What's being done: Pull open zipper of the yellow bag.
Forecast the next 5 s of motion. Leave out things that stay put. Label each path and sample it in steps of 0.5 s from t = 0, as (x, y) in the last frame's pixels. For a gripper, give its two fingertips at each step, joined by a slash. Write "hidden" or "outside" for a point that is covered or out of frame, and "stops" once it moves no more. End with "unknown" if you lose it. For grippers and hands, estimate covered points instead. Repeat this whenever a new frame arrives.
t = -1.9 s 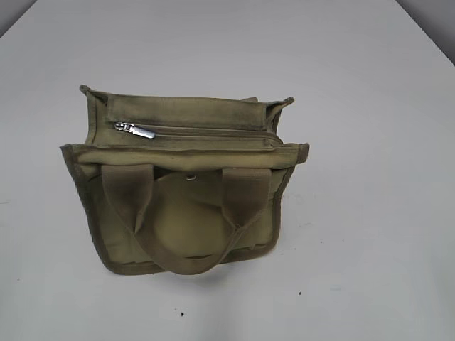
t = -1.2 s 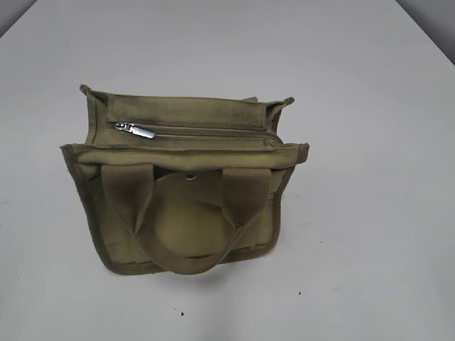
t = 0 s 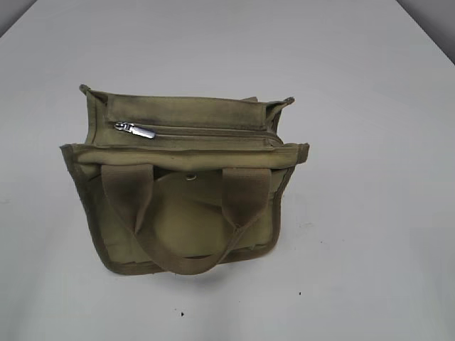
khaki yellow canvas bag: (184, 179) (184, 179) (186, 179) (187, 178) (188, 178) (190, 178) (192, 177) (192, 176) (191, 176) (194, 177) (190, 178)
left gripper: outside (35, 82)/(14, 108) (90, 86)/(73, 111) (123, 89)/(109, 111) (127, 92)/(117, 107) (132, 94)/(125, 103) (137, 88)/(132, 98) (139, 87)/(134, 97) (139, 89)/(134, 98) (139, 88)/(134, 98) (135, 89)/(130, 99)
right gripper: outside outside outside (209, 68)/(261, 78) (190, 86)/(242, 96) (171, 104)/(223, 115) (151, 122)/(191, 139) (146, 129)/(176, 154) (153, 123)/(176, 155) (159, 120)/(184, 152) (156, 128)/(180, 157)

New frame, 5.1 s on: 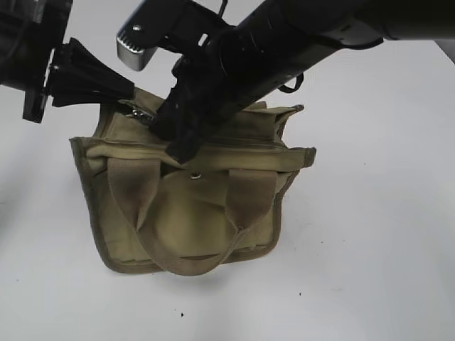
left gripper: (134, 89)/(129, 99) (134, 90)/(129, 99) (134, 91)/(129, 99) (134, 89)/(129, 98) (136, 86)/(131, 96) (138, 83)/(133, 93) (138, 79)/(131, 91) (136, 74)/(126, 91) (110, 67)/(91, 91) (17, 80)/(0, 103) outside
right gripper: (155, 131)/(178, 159) (155, 141)/(178, 169) (156, 138)/(180, 173) (156, 141)/(183, 175) (177, 141)/(202, 172) (202, 140)/(226, 167) (239, 147)/(261, 165) (293, 164)/(315, 168) (352, 185)/(380, 178) (411, 212)/(446, 205) outside

